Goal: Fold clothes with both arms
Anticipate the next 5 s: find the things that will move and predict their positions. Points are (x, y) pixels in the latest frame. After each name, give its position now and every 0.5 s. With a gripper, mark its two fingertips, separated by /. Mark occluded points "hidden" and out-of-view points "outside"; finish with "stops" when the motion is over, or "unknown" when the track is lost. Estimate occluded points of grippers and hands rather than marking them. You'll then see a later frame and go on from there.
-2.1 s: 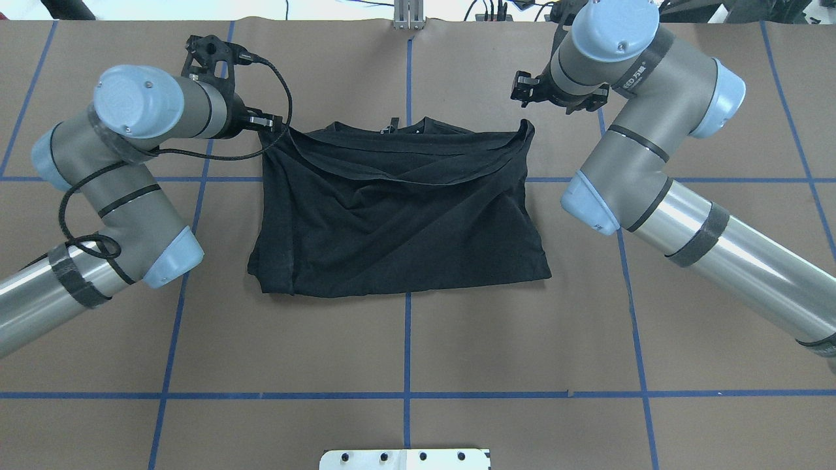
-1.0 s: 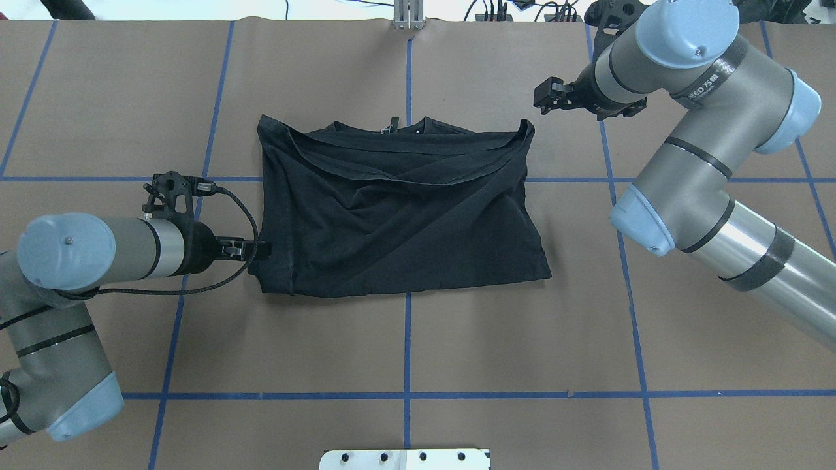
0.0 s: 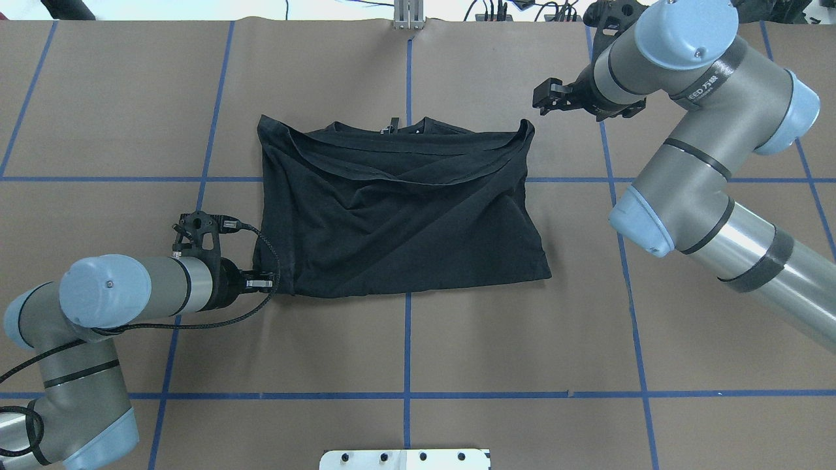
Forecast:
black t-shirt: (398, 210) (398, 209) (385, 202) (349, 183) (330, 165) (315, 151) stops
robot's left gripper: (265, 277)/(280, 279) (272, 280)/(273, 280) (231, 231)/(232, 231) (202, 141)/(203, 141) (209, 71)/(209, 71) (165, 54)/(192, 68) (141, 63)/(182, 83) (137, 67)/(179, 86) stops
robot's right gripper: (544, 111)/(595, 116) (542, 112)/(593, 117) (541, 114)/(592, 119) (536, 118)/(587, 122) (531, 120)/(582, 125) (488, 121)/(538, 128) (411, 108)/(455, 123) (393, 120)/(430, 132) (397, 131)/(428, 140) (396, 134)/(425, 142) (398, 136)/(419, 142)

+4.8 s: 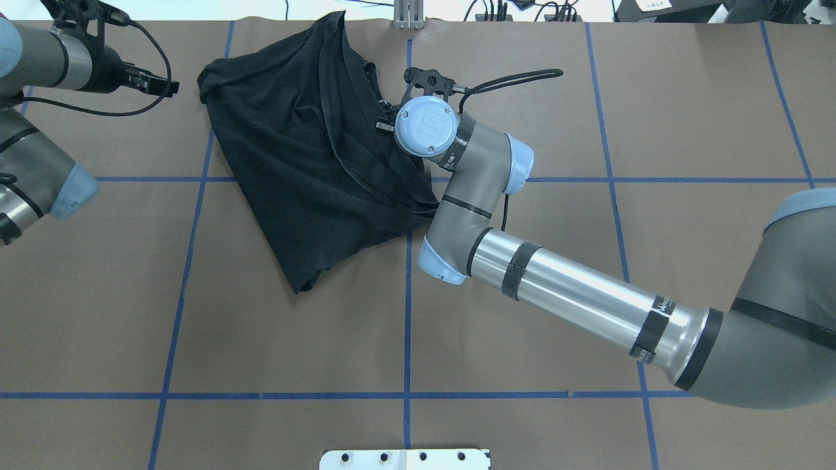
black t-shirt: (315, 151) (315, 151) (315, 151) (315, 151) (326, 159) (357, 179) (376, 192) stops
robot's right gripper: (396, 135)/(422, 143) (399, 137)/(418, 142) (401, 138)/(420, 142) (407, 139)/(418, 142) (413, 140)/(413, 140) (445, 187)/(446, 187) (467, 218)/(467, 218) (469, 213)/(475, 214) (416, 185)/(456, 191) (373, 191)/(411, 196) (381, 205)/(402, 208)

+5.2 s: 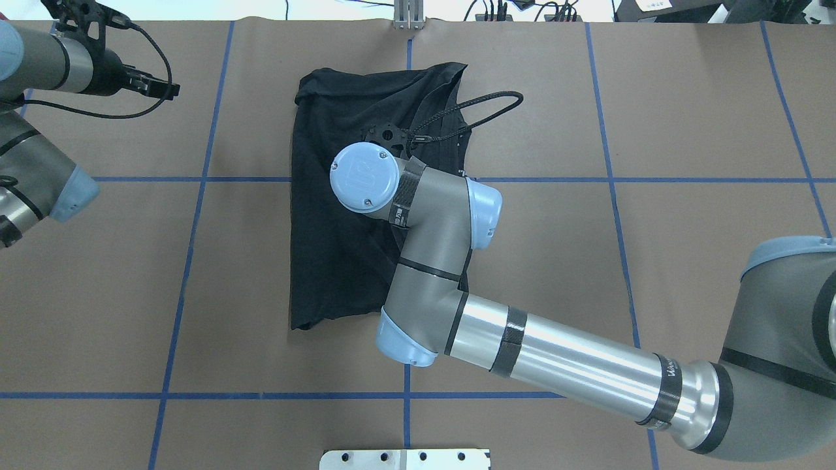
robot's right gripper: (382, 206)/(400, 208) (391, 207)/(391, 207) (410, 201)/(410, 201) (482, 215)/(482, 215) (497, 215)/(498, 215) (465, 209)/(499, 210) (436, 266)/(487, 272) (436, 306)/(470, 310) (446, 300)/(465, 301) (448, 286)/(468, 285) (442, 282)/(460, 282)

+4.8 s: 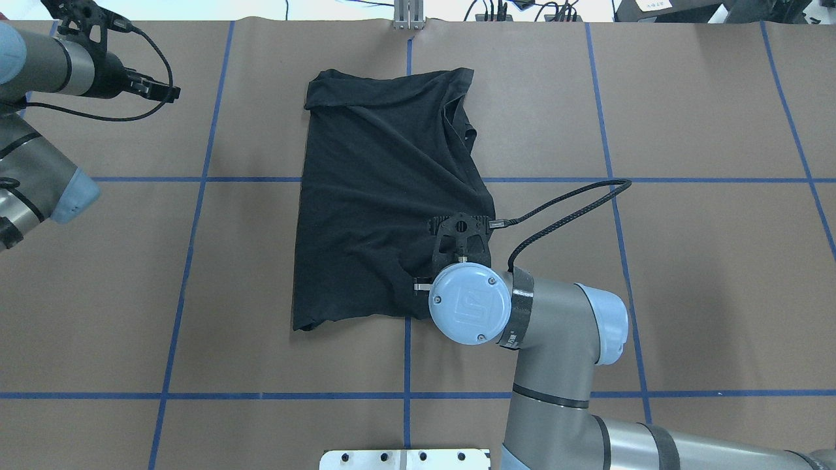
robot's left gripper: (137, 76)/(178, 93) (137, 76)/(178, 93) (137, 76)/(178, 93) (136, 76)/(178, 94) (136, 77)/(177, 94) (137, 76)/(178, 94) (137, 76)/(178, 93) (138, 75)/(179, 93) (139, 74)/(180, 92) (148, 61)/(189, 80) (155, 50)/(196, 71)
robot's right gripper: (446, 283)/(465, 282) (442, 283)/(459, 283) (443, 286)/(461, 287) (444, 287)/(463, 288) (451, 287)/(452, 287) (469, 288)/(469, 288) (503, 293)/(503, 293) (498, 295)/(506, 295) (470, 235)/(519, 235) (455, 155)/(504, 159) (452, 107)/(495, 114)

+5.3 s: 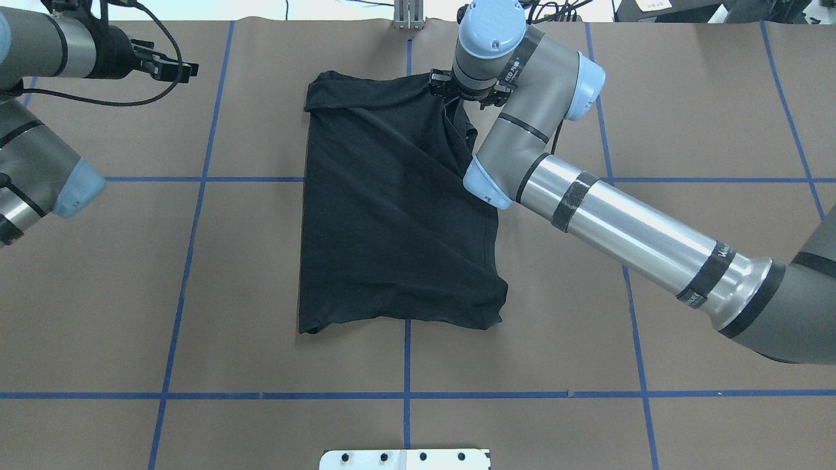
robot's left gripper: (156, 49)/(197, 70) (157, 48)/(198, 69) (158, 45)/(200, 67) (159, 44)/(200, 66) (159, 44)/(200, 66) (160, 45)/(201, 67) (160, 48)/(201, 69) (168, 54)/(209, 72) (219, 128)/(259, 136) (249, 261)/(289, 261) (271, 328)/(309, 318)
robot's right gripper: (446, 100)/(483, 106) (446, 99)/(470, 104) (438, 104)/(460, 108) (440, 112)/(456, 115) (451, 113)/(451, 113) (483, 117)/(483, 117) (494, 117)/(497, 117) (475, 96)/(510, 102) (505, 152)/(555, 158) (509, 245)/(561, 252) (507, 266)/(559, 272)

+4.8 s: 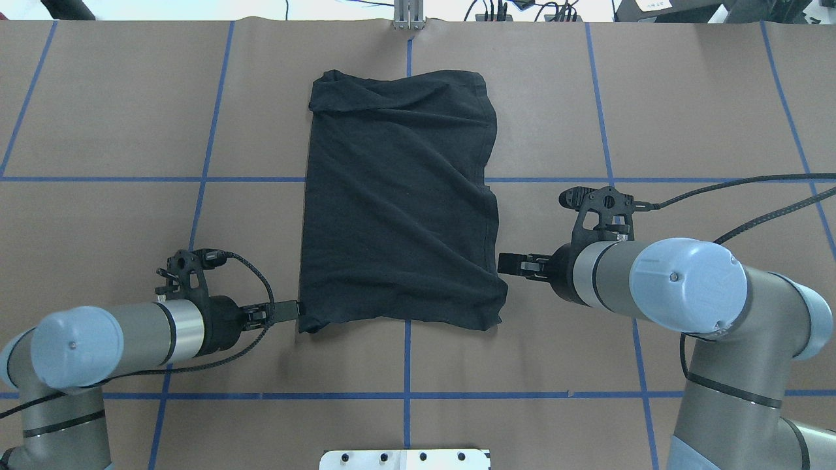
robot's left gripper: (263, 310)/(304, 304) (285, 331)/(318, 321) (305, 328)/(330, 320) (315, 325)/(330, 320) (323, 322)/(324, 321) stops
robot's right gripper: (507, 263)/(560, 270) (506, 267)/(559, 273) (506, 267)/(559, 273) (505, 266)/(558, 273) (499, 269)/(549, 283) (460, 286)/(505, 310) (446, 292)/(488, 316) (435, 279)/(475, 304) (437, 275)/(477, 299) (433, 272)/(469, 294) (433, 273)/(455, 288)

